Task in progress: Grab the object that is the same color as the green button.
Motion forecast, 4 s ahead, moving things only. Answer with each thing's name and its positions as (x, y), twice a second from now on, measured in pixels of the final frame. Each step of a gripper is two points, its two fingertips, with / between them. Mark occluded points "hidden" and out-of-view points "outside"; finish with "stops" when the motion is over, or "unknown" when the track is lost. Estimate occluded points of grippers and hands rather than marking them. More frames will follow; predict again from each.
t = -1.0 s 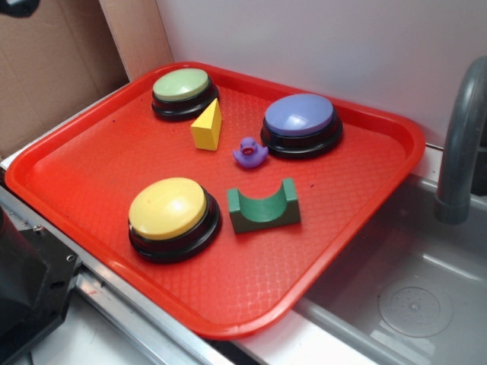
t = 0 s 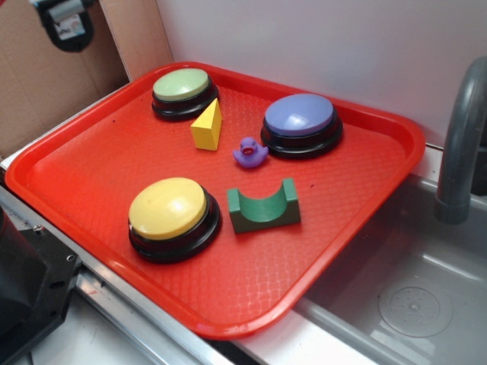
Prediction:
green arch block: (264, 209) (264, 209) (264, 209) (264, 209) (264, 209) (263, 210) (259, 208) (218, 128) (133, 57)
robot's right gripper: (73, 18)/(90, 44) (181, 51)/(190, 90) (258, 126)/(265, 165) (278, 166)/(286, 206) (279, 193)/(286, 235) (279, 202)/(285, 232) (275, 198)/(282, 227) (242, 129)/(250, 154) (154, 56)/(162, 74)

